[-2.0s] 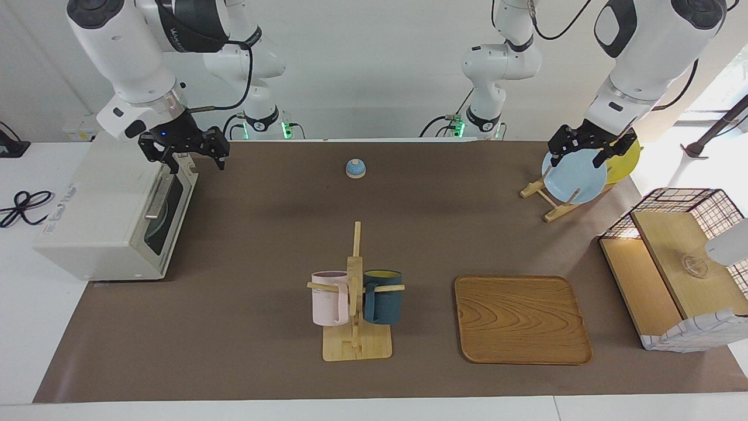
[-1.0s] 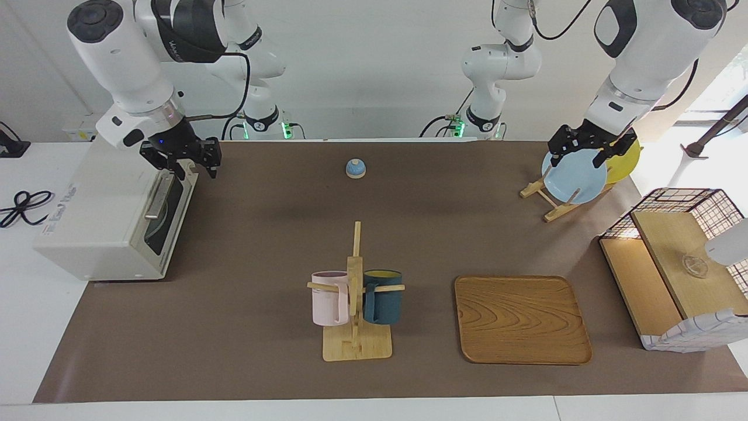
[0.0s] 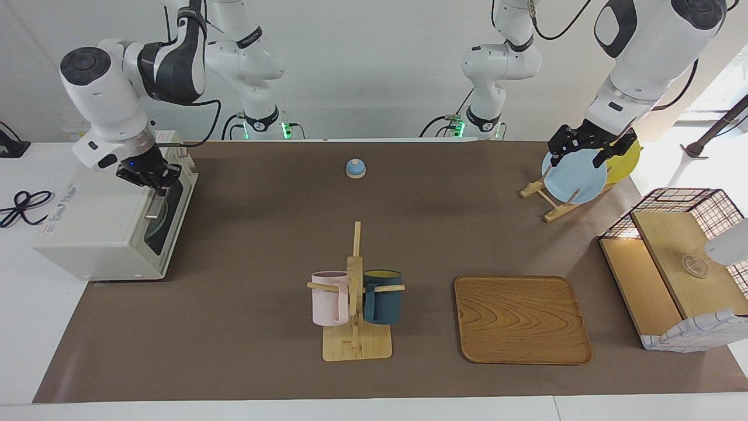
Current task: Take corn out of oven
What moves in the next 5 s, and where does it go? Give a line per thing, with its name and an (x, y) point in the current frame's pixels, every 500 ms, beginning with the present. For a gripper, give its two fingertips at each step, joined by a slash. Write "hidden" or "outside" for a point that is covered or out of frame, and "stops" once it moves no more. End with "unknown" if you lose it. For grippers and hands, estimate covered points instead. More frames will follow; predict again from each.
oven door with glass window: (167, 216) (167, 216) (170, 216) (183, 216) (197, 222) (205, 229) stops
robot's right gripper: (162, 193)/(162, 193) (157, 196)/(157, 196) (162, 197)/(162, 197) (200, 207)/(200, 207) (224, 225)/(225, 225) (237, 239)/(238, 239) (241, 240)/(241, 240) (252, 225)/(253, 225) (197, 207)/(215, 209) (193, 212)/(209, 212) (198, 212)/(203, 212)

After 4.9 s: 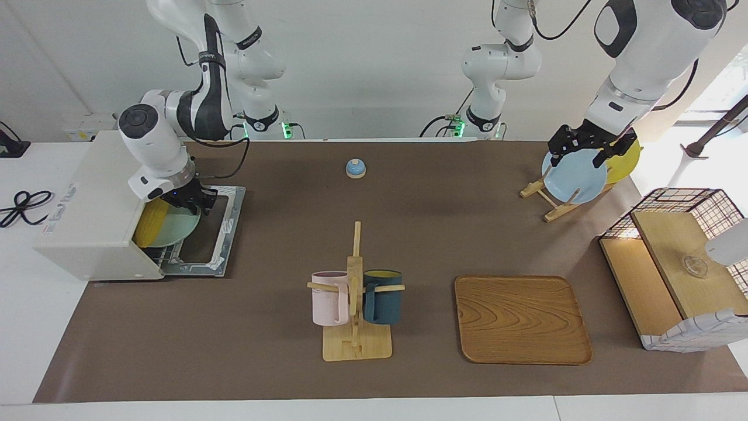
pale green plate: (166, 218) (168, 215) (194, 217) (263, 214) (341, 222) (352, 226) stops
yellow corn cob: (152, 216) (165, 214) (183, 214) (252, 209) (333, 217) (343, 221) stops
robot's left gripper: (557, 164)/(596, 164) (557, 164)/(596, 164) (557, 164)/(596, 164) (556, 164)/(596, 164) (556, 164)/(595, 164) (556, 164)/(595, 164) (551, 167)/(591, 168) (493, 175)/(532, 182) (409, 195)/(442, 207) (361, 201)/(389, 215) (341, 205)/(368, 219)
robot's right gripper: (195, 213)/(206, 213) (201, 211)/(203, 211) (226, 206)/(227, 206) (299, 207)/(299, 207) (376, 221)/(376, 221) (383, 228)/(385, 228) (372, 227)/(385, 229) (302, 226)/(311, 228) (250, 240)/(257, 241) (247, 237)/(252, 238) (241, 236)/(241, 236)

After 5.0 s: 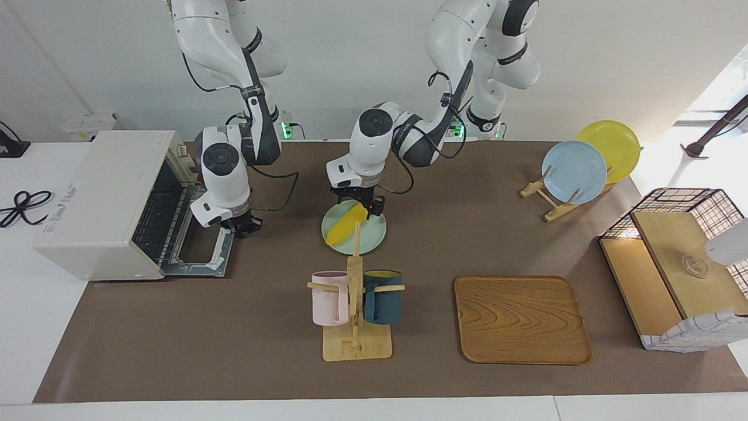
oven door with glass window: (205, 230) (205, 229) (195, 220) (173, 215) (169, 216) stops
yellow corn cob: (348, 223) (347, 223) (346, 223) (344, 226) (363, 226) (420, 231) (498, 257) (525, 290) (526, 309) (522, 319) (522, 317)
robot's left gripper: (341, 205)/(367, 219) (338, 207)/(364, 221) (338, 211)/(364, 225) (343, 216)/(358, 224) (355, 221)/(370, 227) (407, 214)/(425, 219) (492, 240)/(511, 241) (507, 284)/(526, 285) (511, 306)/(529, 306) (511, 307)/(533, 307) (516, 303)/(550, 302)
robot's right gripper: (240, 236)/(241, 236) (237, 233)/(237, 234) (220, 217)/(220, 217) (177, 199)/(178, 199) (164, 193)/(168, 194) (172, 178)/(185, 178) (190, 175)/(224, 171) (182, 173)/(224, 169) stops

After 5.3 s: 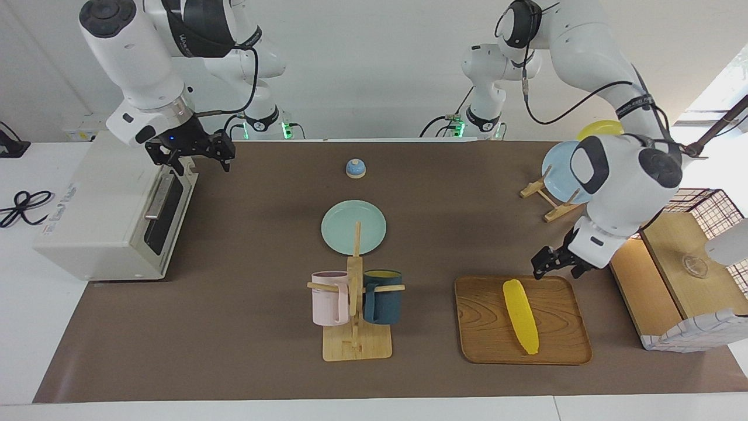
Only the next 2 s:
robot's left gripper: (540, 277)/(575, 275) (571, 189)/(608, 187) (561, 163)/(597, 161) (549, 164)/(586, 163) (552, 166)/(589, 165)

